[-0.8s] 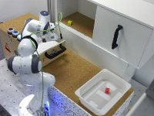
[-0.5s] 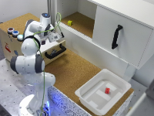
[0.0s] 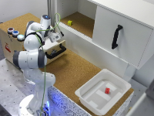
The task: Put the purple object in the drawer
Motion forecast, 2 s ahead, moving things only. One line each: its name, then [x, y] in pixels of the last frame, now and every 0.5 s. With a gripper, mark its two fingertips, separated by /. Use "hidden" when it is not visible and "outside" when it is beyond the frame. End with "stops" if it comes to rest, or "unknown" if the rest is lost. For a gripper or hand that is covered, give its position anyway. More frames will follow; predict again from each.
gripper: [44, 40]/[42, 42] [45, 42]/[43, 44] [46, 42]/[43, 44] [48, 37]/[42, 41] [49, 32]/[42, 36]

